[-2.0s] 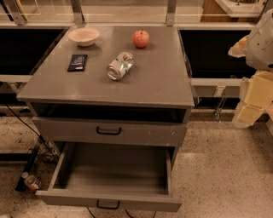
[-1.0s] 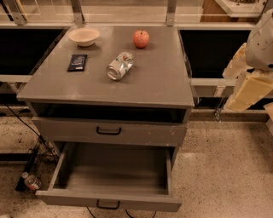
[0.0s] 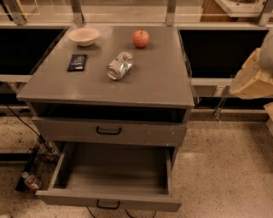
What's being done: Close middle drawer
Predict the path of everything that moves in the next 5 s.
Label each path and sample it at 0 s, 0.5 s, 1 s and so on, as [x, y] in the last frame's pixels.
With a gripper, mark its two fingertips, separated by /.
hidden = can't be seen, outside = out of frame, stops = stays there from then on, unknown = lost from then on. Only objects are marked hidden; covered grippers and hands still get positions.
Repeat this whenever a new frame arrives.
robot gripper: [230, 87]/[231, 93] [229, 116]/[230, 122] [228, 132]/[229, 138] [227, 142]/[228, 148] [218, 158]/[219, 165] [208, 167]/[209, 173] [202, 176]/[203, 183] [200, 189]/[200, 195] outside outside outside

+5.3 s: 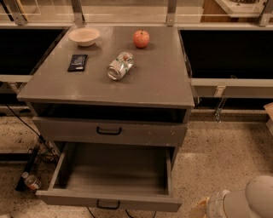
robot gripper: [189, 215]/[190, 216] [190, 215]/[191, 216] outside outside outside [186, 216]/[185, 216] [183, 214]/[182, 216] [179, 210]/[178, 214] [173, 205]/[172, 209] [171, 203]/[170, 207] [175, 207]/[174, 211]

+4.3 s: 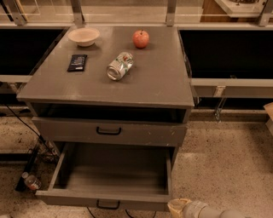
grey drawer with black handle: [112, 177] [112, 177] [112, 177] [112, 177] [112, 177] [112, 176] [112, 175] [112, 173] [113, 172] [113, 170] [113, 168]
robot gripper: [170, 202]/[168, 205] [173, 206]/[172, 209] [177, 210]/[176, 214] [178, 213]/[177, 216] [174, 212]/[173, 216] [173, 207]/[172, 210] [173, 203]/[171, 206] [172, 200]/[171, 202] [171, 198]/[170, 201] [166, 191]/[164, 194] [160, 184]/[159, 186]

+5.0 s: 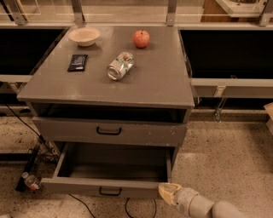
grey drawer with black handle: [113, 168] [113, 168] [113, 168] [113, 168] [113, 168] [113, 168] [113, 167] [114, 167] [114, 164] [115, 161] [115, 161]
robot gripper: [160, 184]/[159, 186] [163, 188]/[162, 190] [166, 191]/[165, 194] [167, 193]/[166, 195] [163, 190]/[161, 193] [159, 188]/[158, 191] [159, 187]/[157, 189] [158, 186]/[157, 188] [156, 182]/[155, 184] [154, 178]/[153, 181] [154, 179]/[152, 182]

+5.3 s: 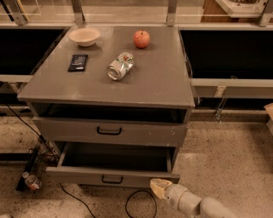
grey drawer with black handle: [115, 161] [115, 160] [115, 158] [116, 157] stops
robot gripper: [152, 179]/[151, 182] [151, 178]/[150, 180] [149, 173]/[148, 176] [147, 167]/[145, 170] [144, 161]/[142, 163] [146, 166]/[144, 168] [150, 173]/[148, 175] [149, 172]/[147, 175] [148, 171]/[147, 173] [144, 163]/[142, 166] [143, 162]/[142, 165]

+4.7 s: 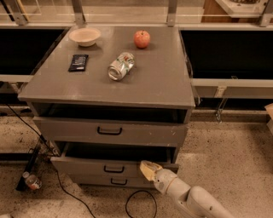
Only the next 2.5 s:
robot gripper: [142, 161]/[141, 163] [144, 163]/[142, 165] [145, 166]/[144, 169] [145, 168]/[144, 171] [143, 163]/[141, 166] [142, 159]/[140, 162]

